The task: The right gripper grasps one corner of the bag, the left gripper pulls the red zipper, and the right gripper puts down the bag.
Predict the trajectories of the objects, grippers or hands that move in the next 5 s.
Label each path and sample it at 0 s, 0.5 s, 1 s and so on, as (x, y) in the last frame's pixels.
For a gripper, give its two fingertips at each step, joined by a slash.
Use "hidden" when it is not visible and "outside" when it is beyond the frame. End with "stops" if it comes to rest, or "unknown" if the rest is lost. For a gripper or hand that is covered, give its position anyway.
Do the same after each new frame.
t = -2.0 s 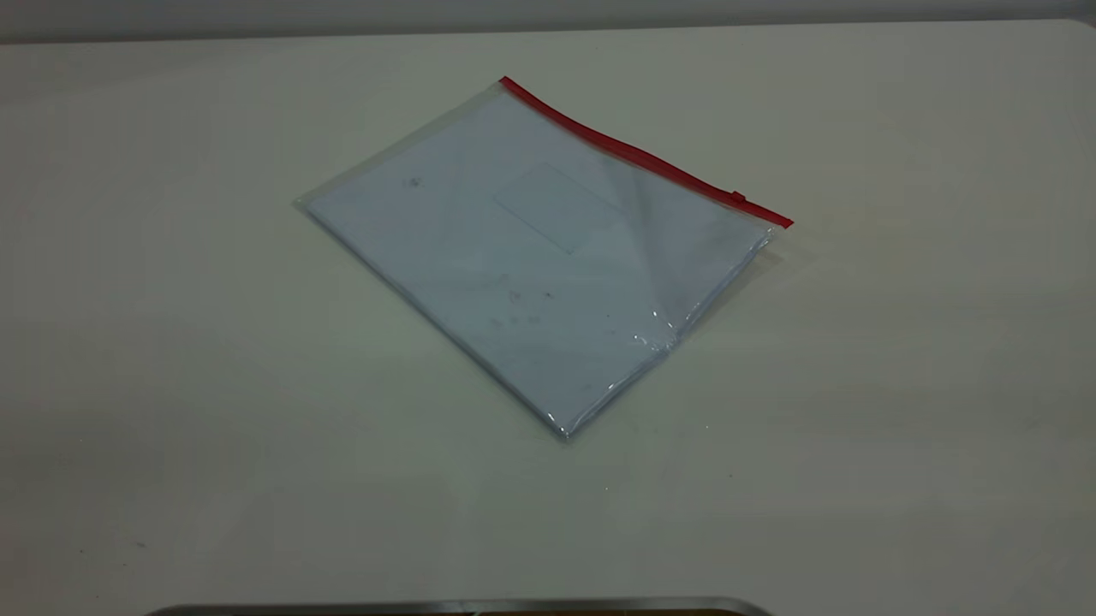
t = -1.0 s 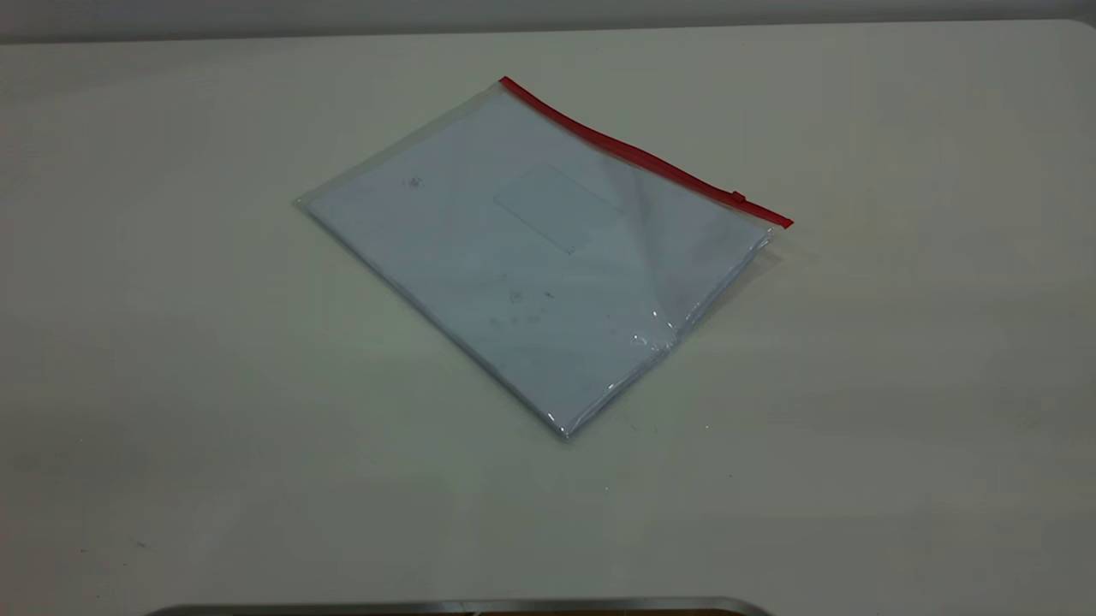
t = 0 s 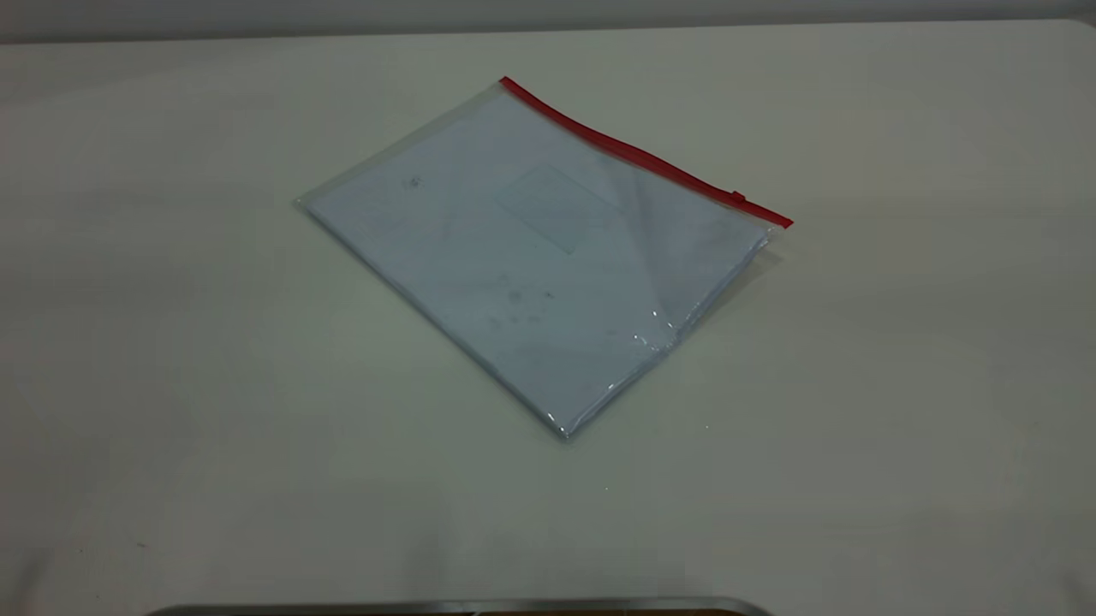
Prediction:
clear plastic bag with red zipper: (541, 243) (541, 243) (541, 243) (541, 243) (539, 242) (555, 244) (584, 249) (484, 284) (413, 315) (398, 316) (391, 311)
robot's left gripper: outside outside outside outside outside outside outside outside (425, 74)/(441, 67) (493, 112)/(506, 109) (525, 119)/(540, 122)
robot's right gripper: outside (1068, 58)/outside (852, 148)/(904, 171) (776, 223)/(818, 243) (708, 234)/(742, 252) (683, 245)/(684, 247) (762, 176)/(764, 176) (619, 183)/(621, 182) (553, 202)/(554, 201) (540, 189)/(541, 188) (530, 179)/(532, 179)

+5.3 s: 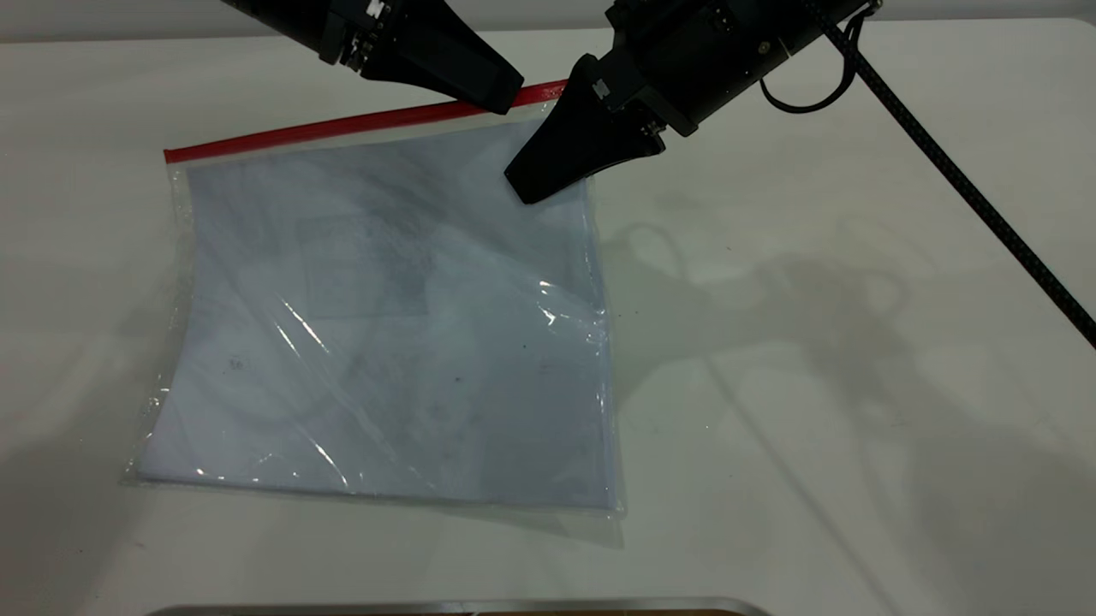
clear plastic bag with red zipper: (387, 308) (386, 307) (414, 296) (456, 270) (481, 220) (513, 174) (535, 156) (545, 229) (555, 297) (571, 300) (587, 303)
robot's left gripper: (529, 116)/(540, 120) (531, 117)/(538, 120) (535, 113)/(537, 115) (496, 94)/(498, 95) (400, 103)/(403, 104) (298, 152)/(301, 154) (247, 187)/(251, 189) (235, 42)/(257, 46) outside outside outside
robot's right gripper: (529, 179)/(531, 179) (529, 178)/(530, 178) (531, 151)/(532, 151) (573, 100)/(575, 100) (598, 29)/(600, 29) outside outside (657, 2)/(659, 3) (700, 193)/(710, 193) (756, 176)/(800, 166) outside

